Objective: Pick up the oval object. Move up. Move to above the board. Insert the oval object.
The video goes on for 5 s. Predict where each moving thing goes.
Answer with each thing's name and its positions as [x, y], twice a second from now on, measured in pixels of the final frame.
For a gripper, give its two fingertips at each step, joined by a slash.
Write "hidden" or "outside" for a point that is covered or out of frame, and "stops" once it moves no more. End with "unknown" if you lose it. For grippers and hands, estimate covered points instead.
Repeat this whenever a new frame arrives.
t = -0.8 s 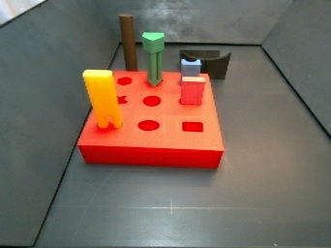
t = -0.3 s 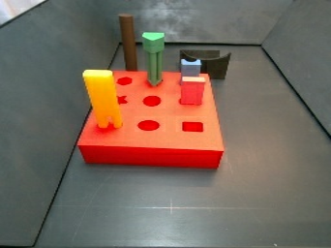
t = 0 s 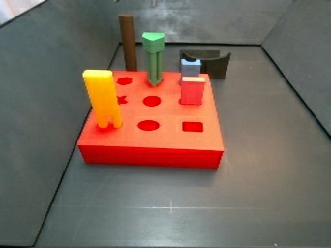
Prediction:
brown oval peg: [129, 46] [129, 46] [128, 45] [128, 45] [130, 41] [130, 35] [130, 22] [127, 6] hidden hidden hidden
gripper: [153, 6]/[121, 3] [147, 23]/[117, 17] [144, 36]/[116, 28] [136, 35]/[124, 32] [138, 31]/[125, 28] [139, 29]/[126, 26] [137, 9]/[124, 6] outside outside outside outside

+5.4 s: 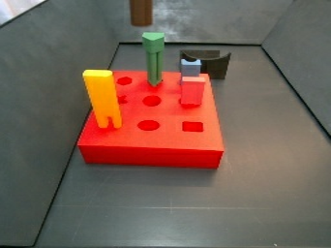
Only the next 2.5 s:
brown oval peg: [140, 0] [146, 4] [151, 7] [160, 22] [159, 50] [146, 68]
gripper: outside outside outside outside [177, 35]/[148, 32] [163, 62]/[138, 58]

